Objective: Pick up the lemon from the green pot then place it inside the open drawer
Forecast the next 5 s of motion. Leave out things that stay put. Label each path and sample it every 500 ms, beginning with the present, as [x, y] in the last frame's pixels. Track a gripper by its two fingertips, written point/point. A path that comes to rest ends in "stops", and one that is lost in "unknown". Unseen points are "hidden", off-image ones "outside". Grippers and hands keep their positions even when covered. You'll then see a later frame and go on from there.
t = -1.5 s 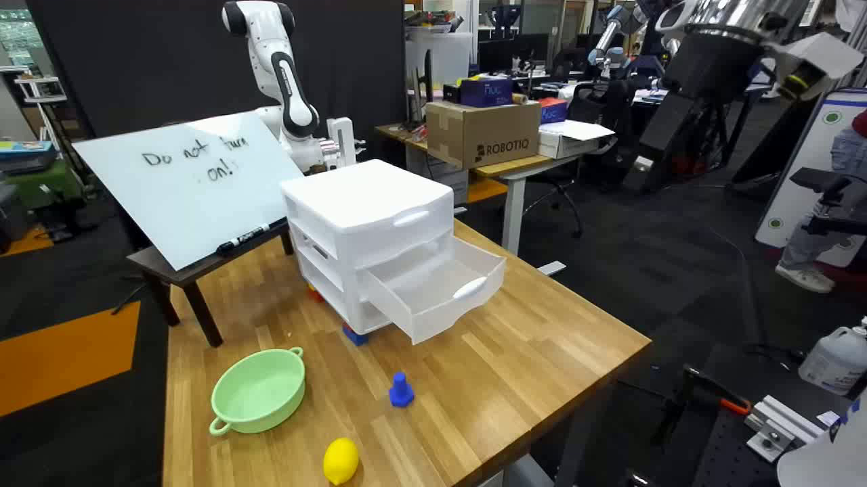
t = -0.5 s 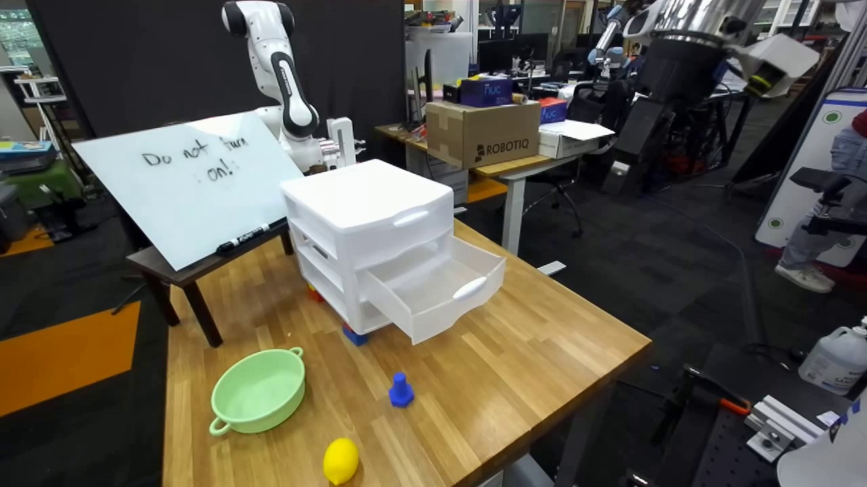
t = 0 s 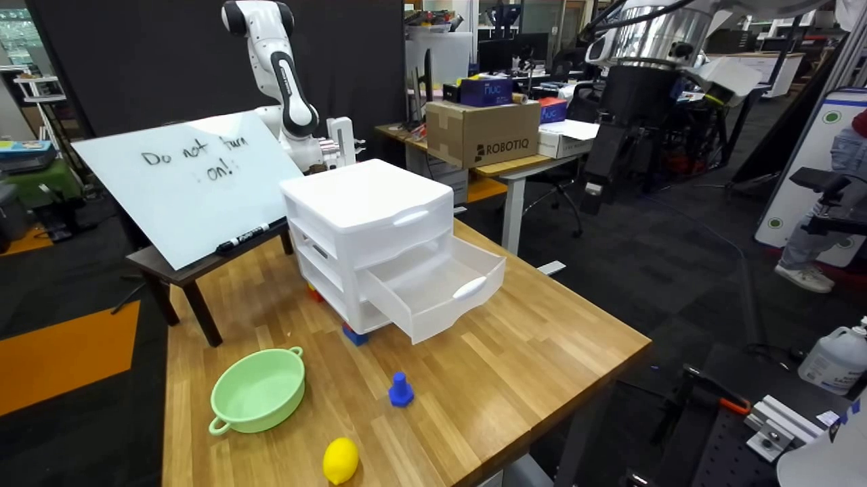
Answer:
gripper: [602, 201]/[588, 211] [602, 200]/[588, 211] [568, 187]/[553, 199] [548, 199]/[529, 216] [549, 195]/[531, 211] [531, 235]/[519, 261] [498, 303]/[494, 343] [488, 316]/[486, 357] [488, 316]/[486, 357] [463, 327]/[464, 369] [402, 385]/[409, 428]

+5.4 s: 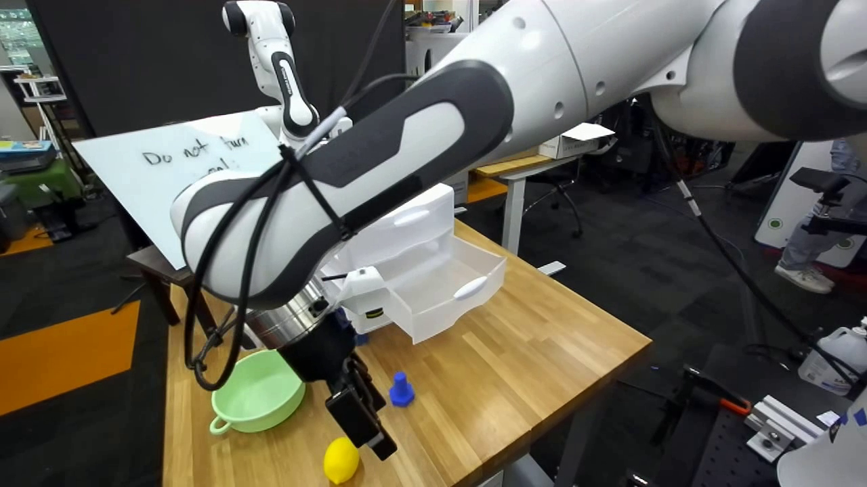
gripper: [378, 407]/[389, 448] [371, 427]/[383, 466] [370, 425]/[382, 463] [367, 417]/[381, 452] [361, 389]/[382, 413] [361, 390]/[382, 414] [361, 393]/[382, 417] [350, 371]/[375, 394] [348, 374]/[376, 394] [345, 373]/[373, 394] [299, 387]/[335, 406]

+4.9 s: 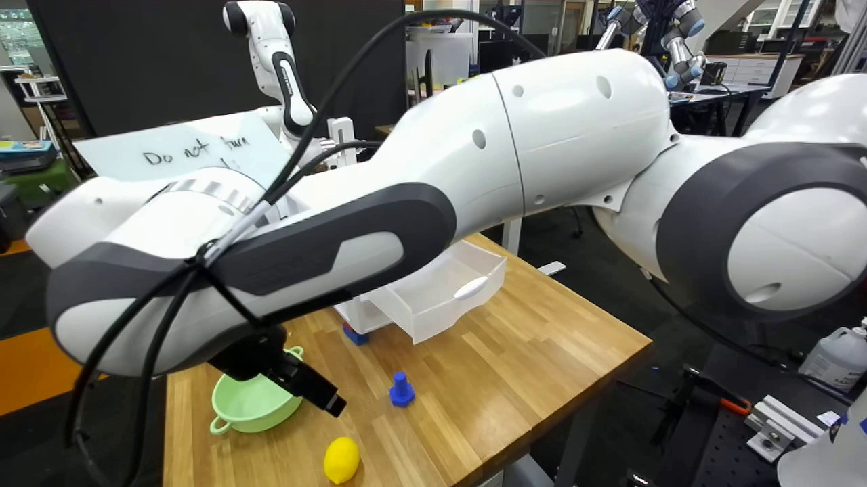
gripper: [305, 386]/[339, 405] [269, 403]/[310, 420] [272, 406]/[313, 424] [282, 409]/[321, 426] [296, 411]/[333, 428] [302, 434]/[337, 453] [300, 448]/[334, 472] [305, 449]/[339, 477] [334, 440]/[366, 468] [346, 428]/[378, 454] [345, 432]/[379, 457]

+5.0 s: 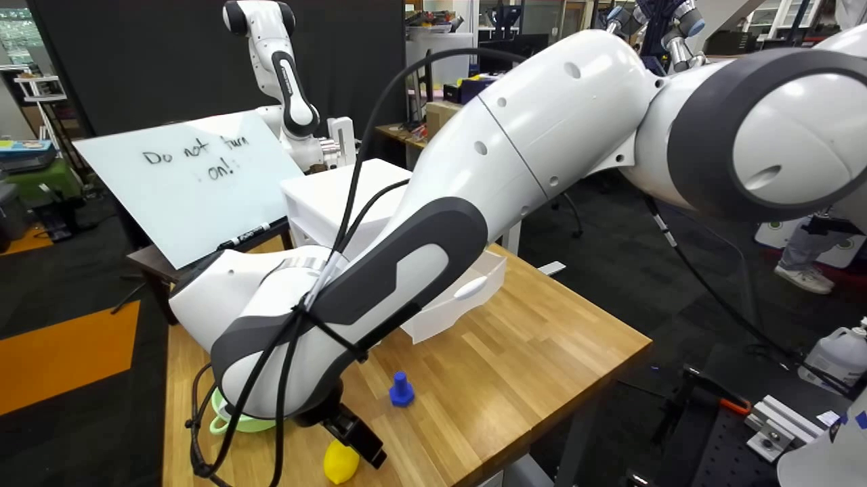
yellow lemon: [341, 460] [341, 460] [341, 460] [342, 461] [342, 462] [338, 462] [315, 457] [292, 453] [275, 428] [269, 424] [268, 425]
gripper: [345, 432]/[379, 457] [331, 421]/[364, 444] [333, 433]/[366, 453] [329, 439]/[362, 458] [333, 446]/[364, 463] [336, 447]/[356, 459] [321, 454]/[342, 466] [283, 441]/[307, 455] [267, 405]/[292, 421] stops

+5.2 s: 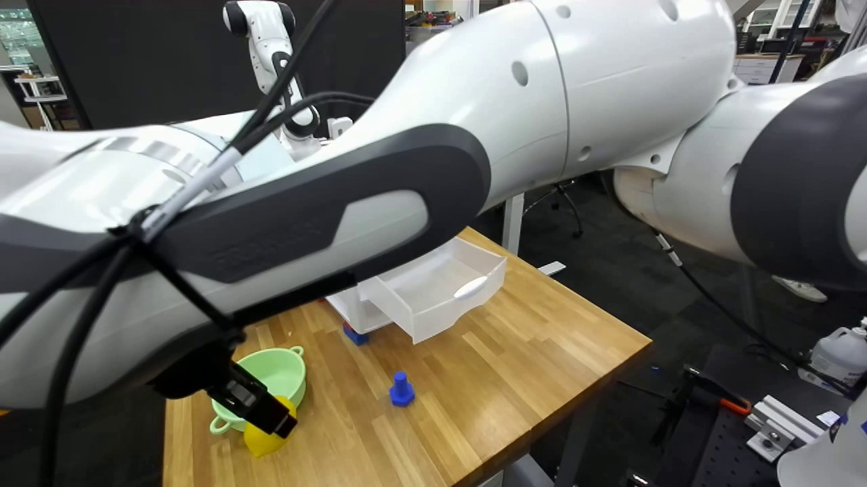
yellow lemon: [268, 425] [254, 404] [251, 340] [246, 345] [220, 337] [193, 301] [203, 299] [214, 257] [230, 218] [281, 196] [315, 198]
gripper: [262, 406]/[287, 424] [246, 382]/[269, 404] [248, 321]/[265, 347] [249, 326]/[265, 352] [213, 316]/[227, 348] [198, 271]/[203, 311] [206, 274]/[211, 314] [214, 254]/[218, 292] [235, 197]/[234, 231] [289, 176]/[283, 209] [334, 178]/[323, 210]

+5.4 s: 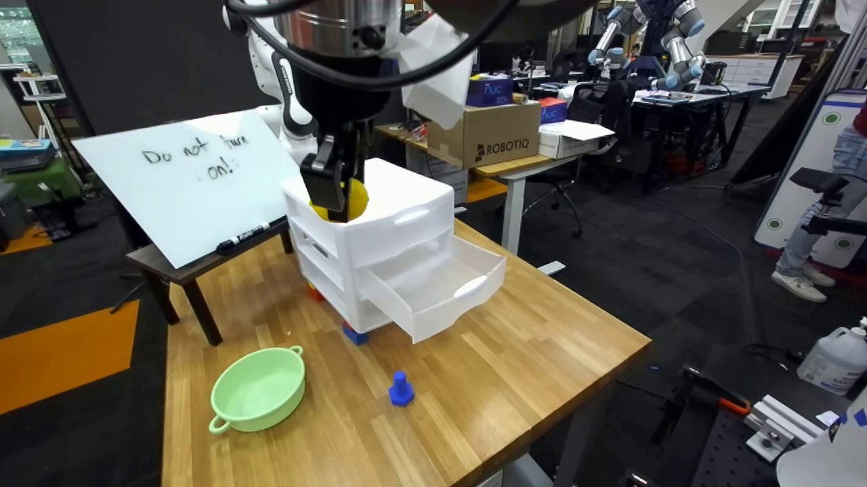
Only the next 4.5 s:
yellow lemon: [341, 200] [340, 200] [366, 168] [413, 170] [427, 172] [439, 174] [446, 176] [449, 203] [438, 210] [433, 209]
gripper: [351, 184]/[338, 215] [350, 184]/[337, 216] [375, 154]/[360, 181] [424, 160]/[405, 182] [452, 166]/[432, 185] [451, 166]/[431, 185] [458, 166]/[438, 183] [460, 194]/[442, 211] [448, 206]/[430, 221] [441, 201]/[423, 216]

